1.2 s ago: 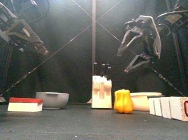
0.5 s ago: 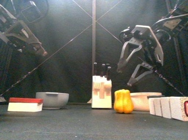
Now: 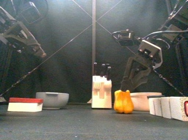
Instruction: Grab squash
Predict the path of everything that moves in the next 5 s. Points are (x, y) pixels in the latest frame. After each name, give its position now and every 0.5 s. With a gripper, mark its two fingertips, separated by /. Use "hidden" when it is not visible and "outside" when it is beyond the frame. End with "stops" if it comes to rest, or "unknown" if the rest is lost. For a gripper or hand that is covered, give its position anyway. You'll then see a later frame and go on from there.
yellow squash: (123, 102) (123, 102) (123, 102) (118, 90) (120, 95) (122, 100) (126, 102) (131, 104) (135, 105) stops
right gripper: (123, 91)/(125, 95) (120, 102)/(122, 102) (120, 104)/(121, 103) (115, 88)/(116, 89) (112, 83)/(114, 85) (109, 78)/(113, 81) (113, 84)/(121, 86) (120, 92)/(131, 94) (125, 99)/(139, 101) (124, 100)/(136, 101) (123, 101)/(135, 101)

